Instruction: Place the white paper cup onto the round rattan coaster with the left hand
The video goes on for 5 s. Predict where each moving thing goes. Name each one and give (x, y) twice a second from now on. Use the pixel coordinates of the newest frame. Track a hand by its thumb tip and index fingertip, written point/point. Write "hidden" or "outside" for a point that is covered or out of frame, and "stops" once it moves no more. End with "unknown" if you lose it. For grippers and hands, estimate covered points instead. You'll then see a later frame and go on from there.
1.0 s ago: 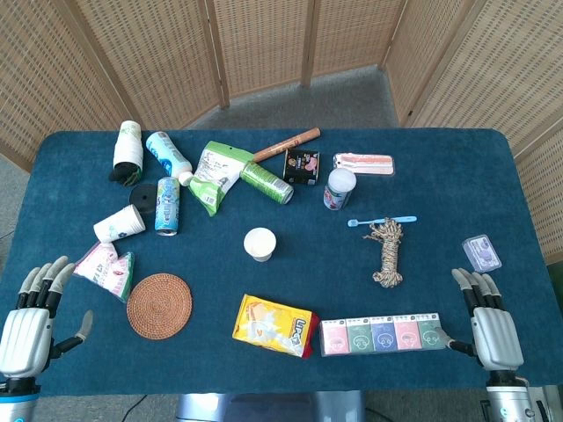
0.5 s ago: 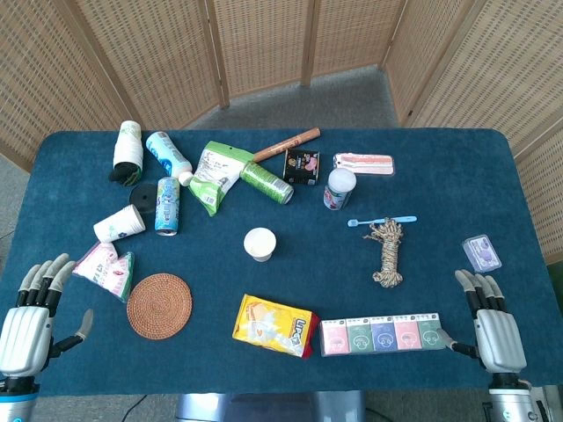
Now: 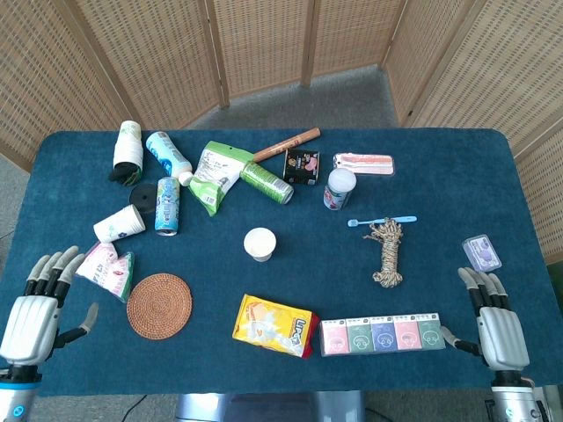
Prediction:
white paper cup: (259, 244) (259, 244) (259, 244) (259, 244) (259, 244) (259, 244) (259, 244) (258, 247) (252, 247) (250, 247) (225, 259)
left robot hand: (95, 304)/(83, 255) (145, 286)/(149, 239) (193, 274)/(208, 226) (231, 269)/(251, 222) (256, 267)/(274, 221) (261, 269)/(279, 226) (261, 270)/(278, 230) (261, 266)/(272, 236) (255, 263)/(267, 236) (253, 262)/(264, 237) (228, 274)/(242, 249)
right robot hand: (442, 328)/(460, 269) (450, 329)/(471, 270) (458, 328)/(483, 270) (472, 331)/(501, 275) (482, 336)/(513, 280) (484, 338)/(515, 283) (484, 340)/(514, 285) (480, 339)/(508, 284) (473, 335)/(499, 280) (472, 336)/(497, 280) (461, 333)/(484, 277)

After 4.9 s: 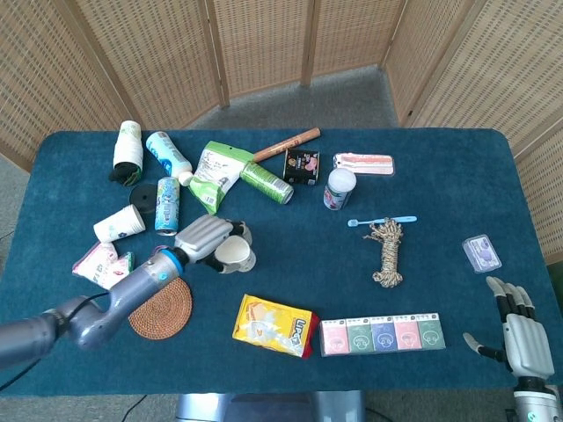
white paper cup: (235, 251) (186, 288) (156, 299) stops
left robot hand: (238, 267)/(251, 242) (188, 303)/(205, 277) (156, 314)/(174, 286) (150, 316)/(166, 287) (155, 314)/(171, 285) (155, 317)/(173, 287) (153, 320)/(179, 280) (160, 318)/(179, 268) (143, 289)/(146, 233) (97, 300)/(82, 242) (78, 324)/(57, 270)
right robot hand: (464, 334)/(488, 278) (448, 330)/(467, 273) (449, 330)/(468, 274) (452, 332)/(472, 276) (454, 332)/(475, 277) (455, 332)/(476, 277) (455, 332)/(475, 277) (454, 331)/(474, 276) (451, 321)/(471, 265) (445, 313)/(460, 254) (442, 314)/(454, 255)

